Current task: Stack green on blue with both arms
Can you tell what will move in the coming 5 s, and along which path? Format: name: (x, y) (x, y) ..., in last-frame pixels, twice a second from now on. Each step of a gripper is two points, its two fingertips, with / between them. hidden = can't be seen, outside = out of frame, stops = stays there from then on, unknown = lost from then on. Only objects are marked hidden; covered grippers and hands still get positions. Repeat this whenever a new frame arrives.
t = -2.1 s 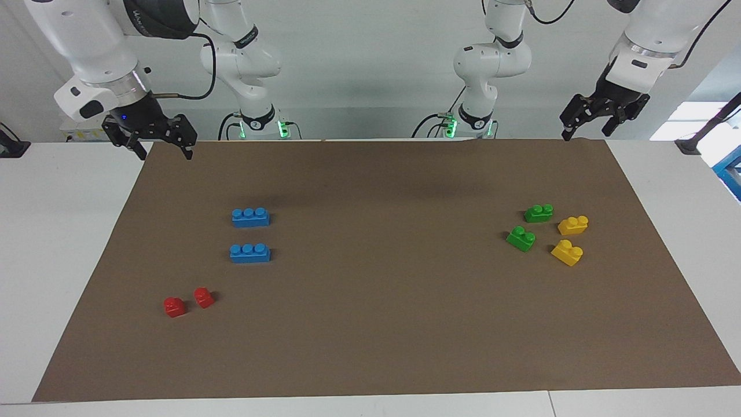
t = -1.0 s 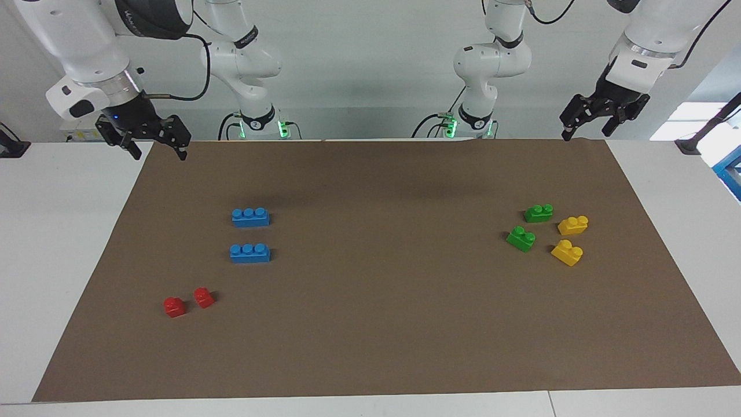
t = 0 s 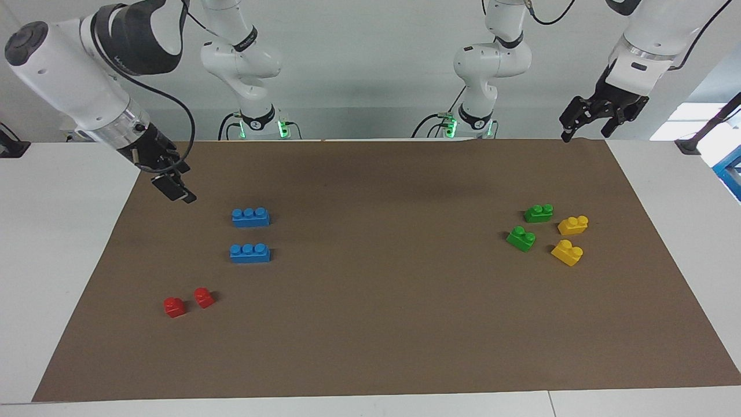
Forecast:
blue brick: (250, 253) (250, 253) (250, 253) (250, 253) (250, 253) (250, 253) (250, 253) (250, 253) (250, 253) (252, 255) (279, 250)
robot's left gripper: (568, 139)/(606, 134) (566, 149)/(600, 140) (555, 165)/(583, 152) (546, 179)/(570, 164) (544, 195)/(559, 176) (541, 215)/(550, 193) (530, 223)/(539, 201) (527, 235)/(536, 213) (527, 244)/(535, 223) (523, 247)/(532, 225) (522, 249)/(529, 228)
robot's right gripper: (186, 171)/(192, 199) (196, 201)/(194, 231) (218, 216)/(214, 247) (235, 224)/(233, 253) (235, 233)/(234, 261) (237, 241)/(234, 268) (243, 243)/(241, 269) (246, 249)/(246, 266) (241, 249)/(239, 267) (244, 253)/(244, 263) (287, 240)/(286, 250)

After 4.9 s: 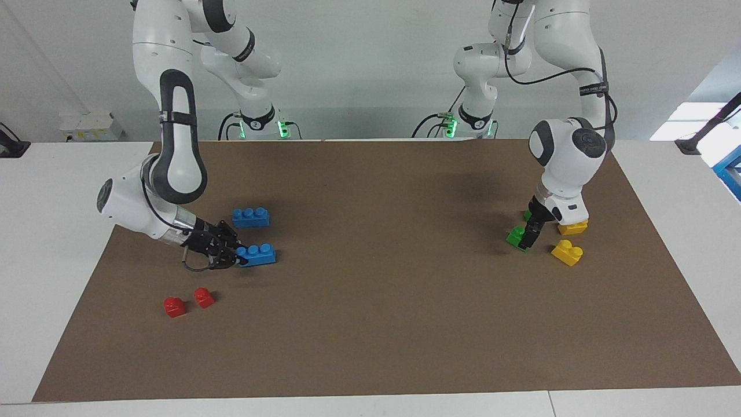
blue brick: (256, 255) (364, 232) (379, 227) (379, 230) stops
green brick: (520, 237) (520, 237) (521, 237) (521, 237) (513, 236) (467, 225) (428, 214) (408, 209) (387, 210) (381, 218) (385, 221)
robot's left gripper: (523, 249)/(530, 227) (521, 251)/(528, 231) (522, 249)/(526, 235) (523, 247)/(526, 239) (516, 244)/(518, 235) (470, 234)/(470, 224) (431, 223)/(430, 213) (404, 214)/(403, 204) (388, 221)/(387, 211) (387, 227)/(385, 217) (390, 230)/(388, 220)
robot's right gripper: (270, 247)/(269, 257) (356, 227)/(355, 238) (375, 221)/(375, 231) (370, 227)/(371, 236) stops

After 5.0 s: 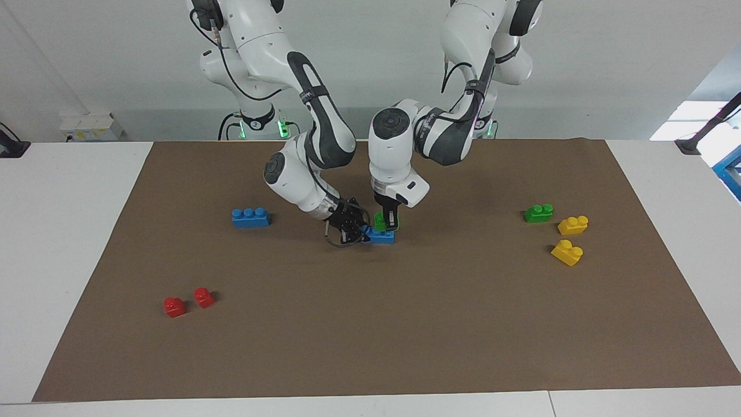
robot's left gripper: (389, 230)/(388, 220) (389, 233)/(388, 223) (386, 234)/(385, 225) (388, 239)/(386, 223) (396, 241)/(393, 214) (426, 234)/(424, 207) (475, 223)/(478, 195) (530, 194)/(541, 171) (572, 177)/(596, 161) (573, 163)/(609, 158) (577, 151)/(614, 147)
robot's right gripper: (369, 230)/(369, 240) (369, 230)/(369, 240) (369, 230)/(369, 240) (369, 230)/(369, 240) (369, 230)/(369, 240) (364, 222)/(362, 249) (347, 228)/(341, 256) (307, 221)/(303, 250) (248, 199)/(260, 223) (200, 167)/(231, 177) (172, 152)/(212, 153)

